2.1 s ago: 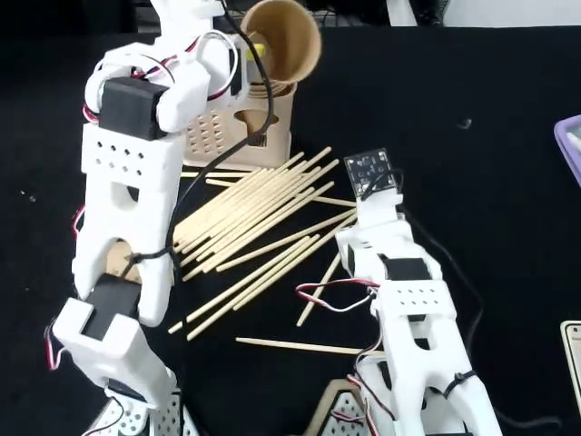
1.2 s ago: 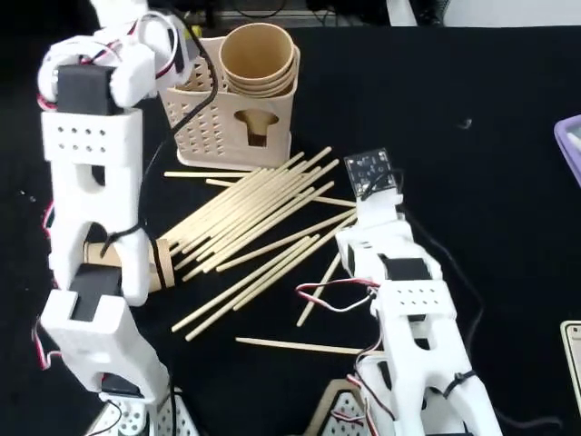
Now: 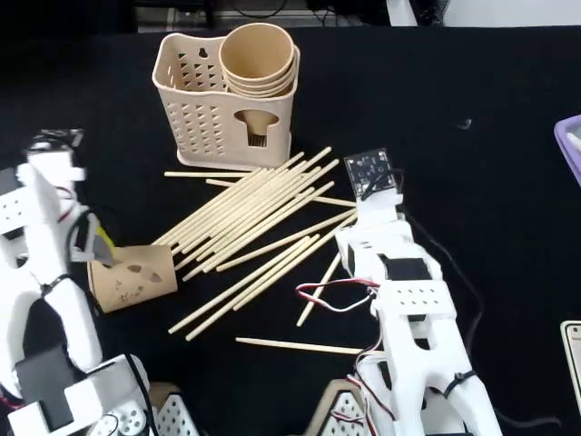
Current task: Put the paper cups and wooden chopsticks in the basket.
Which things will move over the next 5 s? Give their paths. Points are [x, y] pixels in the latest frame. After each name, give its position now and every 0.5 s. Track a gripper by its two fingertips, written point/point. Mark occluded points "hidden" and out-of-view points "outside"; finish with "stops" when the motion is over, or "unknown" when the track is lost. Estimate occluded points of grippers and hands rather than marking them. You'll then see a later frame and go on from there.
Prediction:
brown paper cup with leaf print: [132, 276] [139, 280] [162, 292] [144, 277] [136, 267] [155, 269] [191, 280] [196, 271] [201, 262] [181, 243] [151, 122]
left gripper: [89, 265]/[113, 264] [103, 271]/[130, 271] [121, 282]/[133, 282] [98, 263]/[110, 259] [87, 254]/[100, 248] [110, 265]/[125, 259] [186, 271]/[198, 266] [182, 264]/[192, 260] [177, 257]/[186, 255] [156, 235]/[166, 234] [110, 131]/[123, 130]

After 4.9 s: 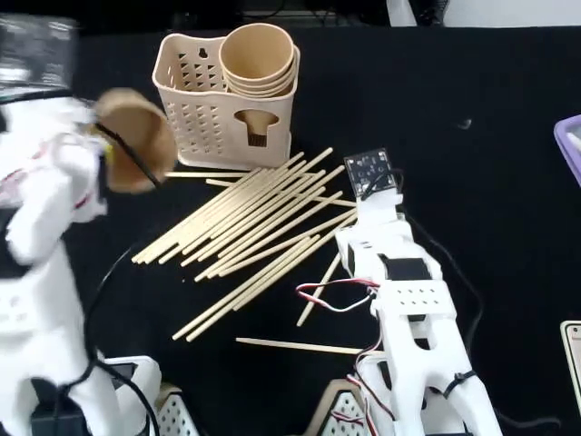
brown paper cup with leaf print: [133, 141] [227, 45] [257, 62] [259, 54] [262, 47] [261, 45] [257, 57] stops
left gripper: [93, 150]/[105, 149] [180, 56]/[194, 56] [221, 68]/[231, 67] [229, 53]/[243, 52] [237, 39]/[254, 36] [234, 30]/[255, 27] [198, 25]/[219, 22] [161, 56]/[180, 53] [83, 138]/[106, 133] [120, 259]/[139, 253] [133, 267]/[150, 263]
right gripper: [356, 254]/[369, 253] [356, 254]/[369, 253] [356, 254]/[369, 253] [356, 254]/[369, 253] [356, 254]/[369, 253] [356, 254]/[369, 253] [356, 254]/[369, 253] [356, 254]/[369, 253] [345, 256]/[358, 252] [321, 309]/[330, 292] [316, 309]/[327, 287]

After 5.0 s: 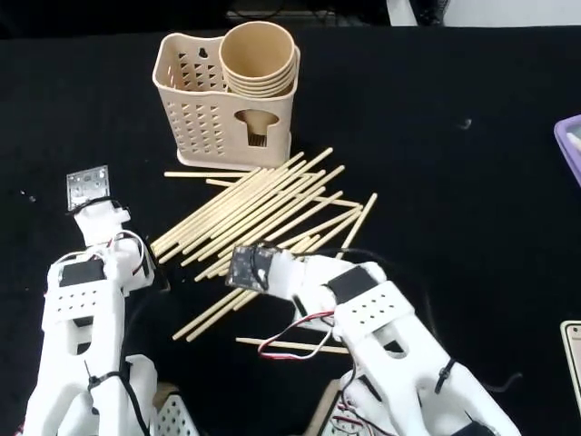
wooden chopstick: [337, 260] [337, 260] [338, 259] [344, 266] [349, 301] [333, 328] [327, 339] [325, 339] [322, 339] hidden [275, 285]
wooden chopstick: [321, 348] [321, 348] [321, 348] [321, 348] [321, 348] [321, 350] [321, 351] [320, 349] [317, 347] hidden [276, 272]
right gripper: [316, 309]/[327, 287] [321, 313]/[329, 287] [325, 314]/[330, 285] [324, 306]/[329, 279] [317, 305]/[320, 288] [293, 328]/[297, 314] [284, 341]/[290, 322] [288, 344]/[294, 324] [293, 345]/[297, 331] [296, 318]/[299, 309] [279, 260]/[288, 248]

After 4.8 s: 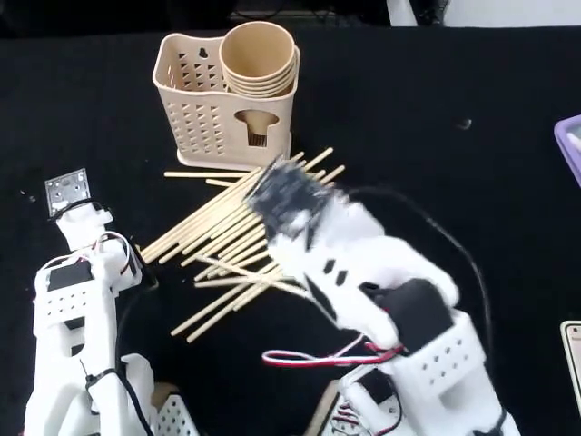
wooden chopstick: [275, 283] [274, 287] [274, 288] [274, 288] hidden hidden hidden hidden hidden [186, 68] [202, 80]
wooden chopstick: [277, 276] [275, 265] [274, 261] [275, 265] hidden hidden hidden hidden hidden [182, 74] [205, 82]
right gripper: [289, 250]/[296, 241] [265, 276]/[276, 258] [250, 289]/[264, 265] [250, 286]/[260, 268] [239, 245]/[246, 234] [211, 176]/[220, 168] [166, 79]/[178, 74] [129, 1]/[143, 0] [128, 5]/[146, 1] [148, 32]/[180, 15] [211, 95]/[231, 77]

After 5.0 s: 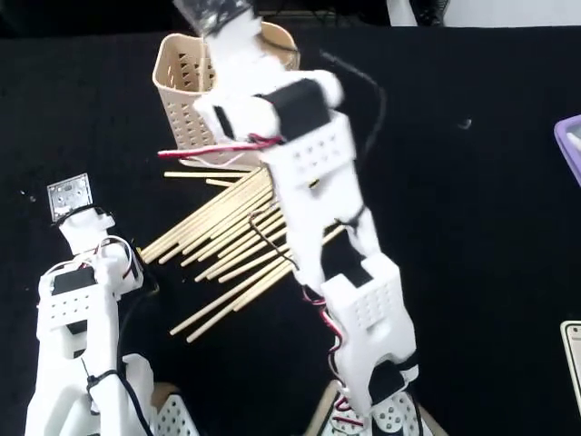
wooden chopstick: [202, 80] [215, 84] [215, 84] [215, 84] [215, 84] [215, 84] [215, 84] hidden hidden hidden [212, 85]
wooden chopstick: [241, 286] [241, 286] [241, 286] [247, 279] [250, 267] [232, 211] [190, 86] [172, 38] [187, 73] [198, 98] [198, 98]
wooden chopstick: [253, 289] [253, 289] [253, 289] [259, 280] [262, 267] [244, 215] [199, 95] [177, 42] [183, 66] [188, 83] [188, 83]
wooden chopstick: [298, 261] [298, 261] [298, 261] [309, 274] [319, 285] stops
right gripper: [211, 95]/[231, 77] [234, 250]/[247, 227] [266, 295]/[272, 264] [268, 287]/[272, 267] [268, 275]/[271, 264] [249, 226]/[255, 216] [191, 97]/[204, 88] [145, 8]/[162, 4] [152, 31]/[175, 19] [188, 96]/[212, 78] [243, 219]/[260, 198]

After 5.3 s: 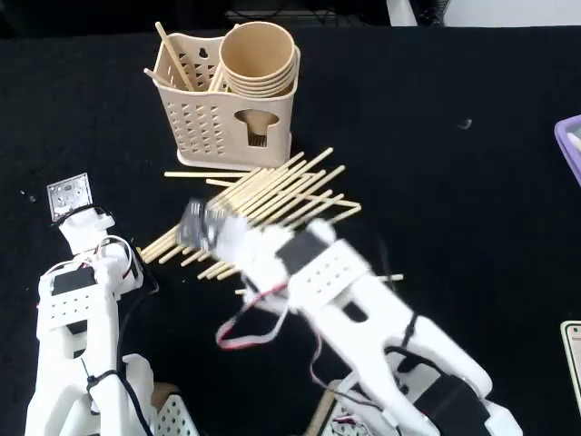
wooden chopstick: [319, 285] [318, 281] [318, 276] hidden [209, 114] hidden hidden hidden hidden hidden [194, 74]
wooden chopstick: [289, 243] [287, 260] [286, 277] hidden [203, 104] hidden hidden hidden hidden hidden [191, 73]
right gripper: [261, 295]/[274, 271] [269, 290]/[277, 271] [276, 284]/[280, 272] [267, 267]/[272, 256] [195, 102]/[207, 94] [135, 0]/[152, 0] [143, 0]/[158, 0] [147, 0]/[163, 0] [150, 0]/[166, 0] [158, 9]/[180, 1] [170, 22]/[199, 4]

